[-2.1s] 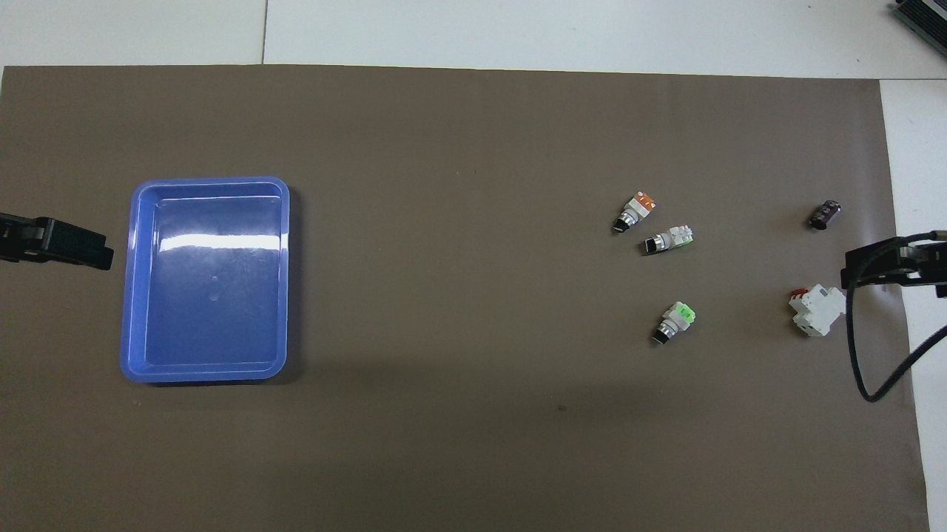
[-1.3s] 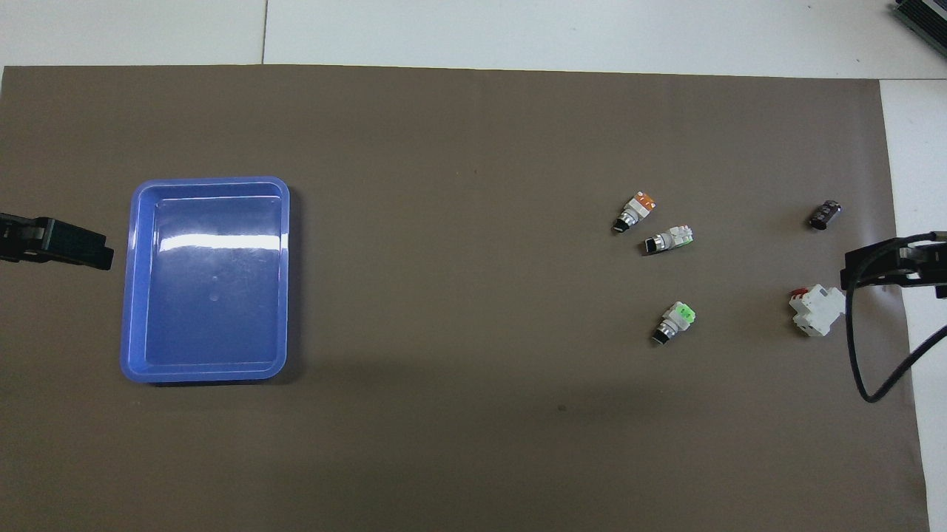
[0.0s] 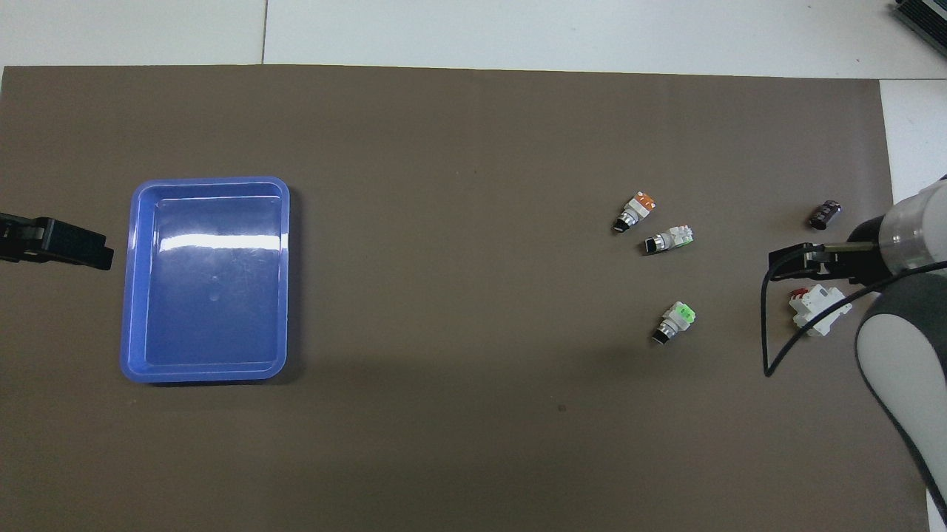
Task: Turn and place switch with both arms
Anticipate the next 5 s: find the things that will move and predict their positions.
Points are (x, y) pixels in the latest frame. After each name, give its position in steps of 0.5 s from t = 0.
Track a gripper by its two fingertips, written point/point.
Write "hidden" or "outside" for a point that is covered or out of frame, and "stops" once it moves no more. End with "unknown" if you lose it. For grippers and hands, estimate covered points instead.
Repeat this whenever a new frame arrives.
green and white rotary switch: (675, 322) (675, 322) (675, 322) (675, 322) (675, 322) (675, 322) (673, 325) (662, 328) (584, 301) (499, 294) (438, 305)
robot's left gripper: (99, 257)/(12, 250) (99, 257)/(12, 250) (99, 257)/(12, 250) (99, 257)/(12, 250) (99, 257)/(12, 250) (101, 262)/(13, 254) (99, 263)/(10, 255) (118, 263)/(30, 254) (183, 250)/(107, 261) (276, 286)/(223, 312) (319, 289)/(278, 320)
robot's right gripper: (844, 275)/(770, 273) (779, 267)/(724, 293) (727, 270)/(716, 326) (686, 280)/(703, 331) (665, 290)/(686, 338) (664, 298)/(684, 342) (667, 316)/(677, 339) (661, 316)/(670, 337) (583, 287)/(587, 312) (499, 280)/(497, 309) (430, 293)/(426, 323)

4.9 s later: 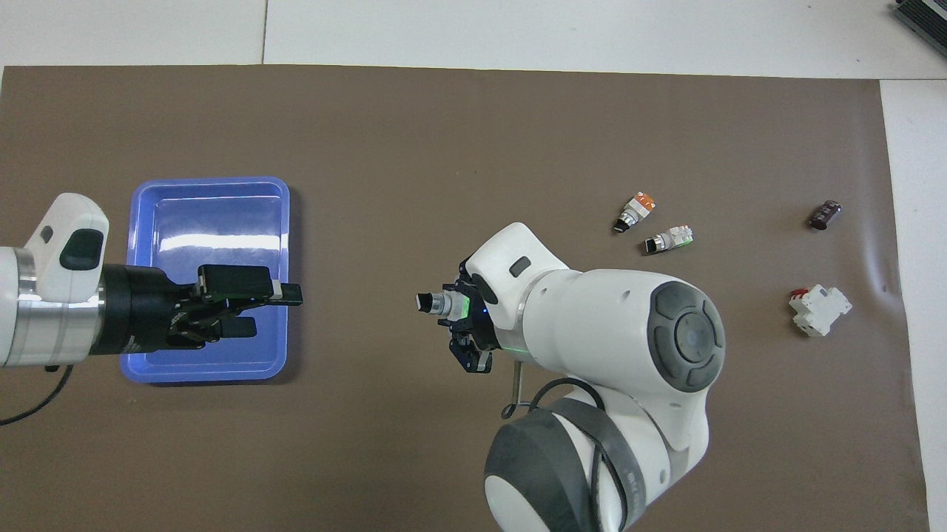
green and white rotary switch: (444, 304) (392, 312) (389, 310) (388, 310) (388, 310) (388, 310) (388, 310) (387, 311) stops
robot's left gripper: (309, 290)/(268, 321) (362, 285)/(338, 307) (360, 286)/(341, 303) (361, 287)/(344, 305) (354, 289)/(353, 290) (356, 286)/(352, 291) (357, 286)/(351, 294) (356, 286)/(349, 296) (360, 297)/(354, 306) (361, 308)/(357, 314) (359, 310)/(356, 316)
robot's right gripper: (435, 292)/(431, 322) (396, 294)/(388, 325) (394, 294)/(387, 325) (393, 293)/(386, 324) (394, 293)/(386, 324) (393, 294)/(385, 325) (393, 294)/(385, 325) (392, 294)/(385, 325) stops

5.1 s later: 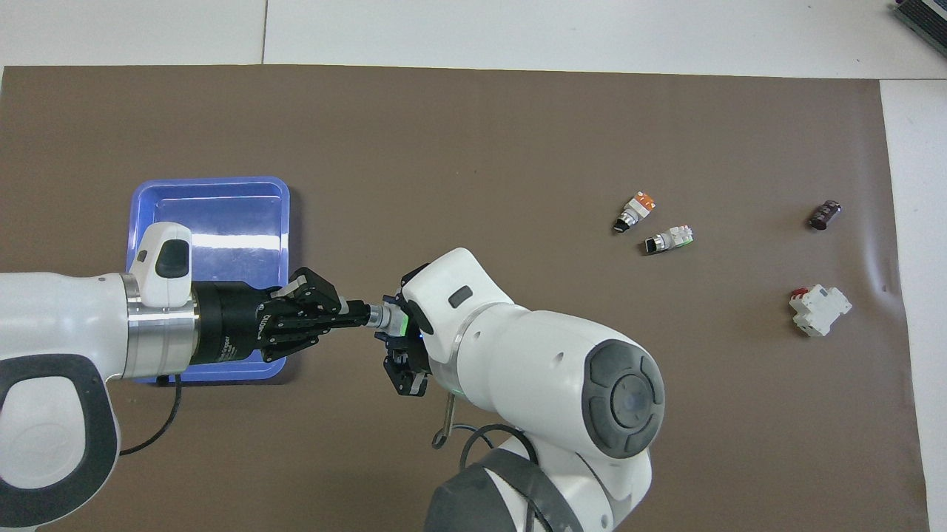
green and white rotary switch: (382, 316) (382, 316) (382, 314) (385, 311) (385, 310) (385, 309) (384, 298) (361, 293) (304, 310) (235, 326) (224, 335)
robot's left gripper: (359, 310)/(356, 316) (357, 309)/(355, 317) (356, 307)/(357, 316) (358, 305)/(360, 312) (358, 305)/(362, 311) (359, 305)/(362, 312) (348, 295)/(351, 301) (317, 292)/(320, 299) (262, 319)/(263, 326) (208, 321)/(207, 328) (202, 329)/(199, 335)
robot's right gripper: (388, 300)/(381, 331) (387, 299)/(381, 331) (388, 297)/(381, 328) (390, 294)/(383, 325) (391, 293)/(384, 325) (391, 293)/(383, 325) (400, 274)/(378, 349) (514, 237)/(484, 309) (684, 176)/(637, 231) (789, 215)/(722, 233) (923, 244)/(843, 248)

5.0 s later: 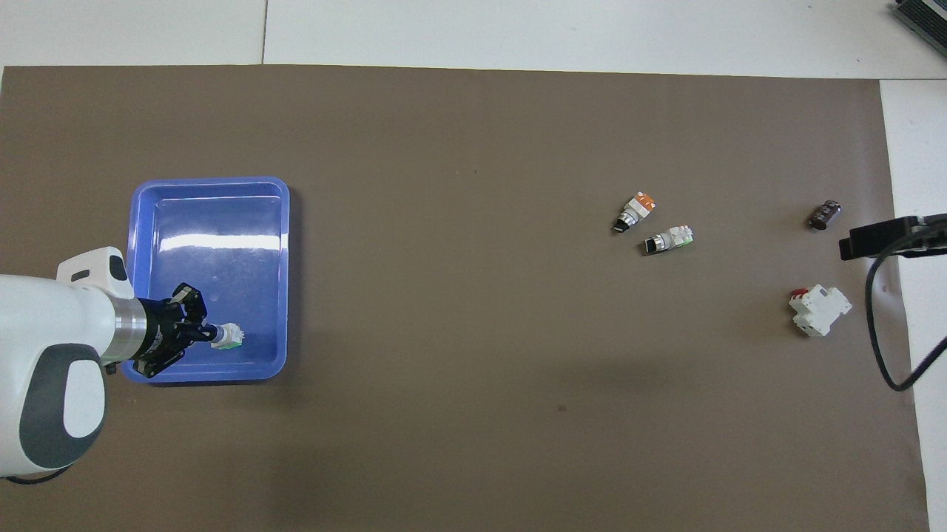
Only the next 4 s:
robot's left gripper: (202, 329)/(199, 335) (208, 309)/(192, 327) (193, 242)/(151, 288) (213, 214)/(161, 250) (197, 207)/(124, 205) (173, 214)/(92, 197) (134, 239)/(51, 226) (106, 249)/(17, 237) (101, 261)/(13, 252)
robot's right gripper: (927, 245)/(846, 249) (933, 265)/(850, 261) (939, 268)/(855, 263) (929, 269)/(845, 264) (926, 273)/(842, 268) stops

